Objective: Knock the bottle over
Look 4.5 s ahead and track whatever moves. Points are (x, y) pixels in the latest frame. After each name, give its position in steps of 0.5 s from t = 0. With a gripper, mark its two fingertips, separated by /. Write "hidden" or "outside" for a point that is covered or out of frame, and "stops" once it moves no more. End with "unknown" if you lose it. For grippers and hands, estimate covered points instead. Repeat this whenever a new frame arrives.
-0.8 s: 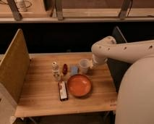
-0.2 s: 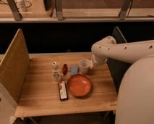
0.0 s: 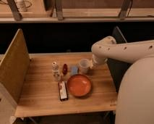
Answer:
robot's right gripper: (91, 68)/(101, 65) (91, 68)/(101, 65) (94, 67)/(98, 66) (94, 68)/(95, 68) (84, 79)/(85, 79) (84, 79)/(85, 79) (77, 76)/(78, 75) (66, 77)/(66, 77) (56, 77)/(56, 76) (54, 74)/(55, 73)

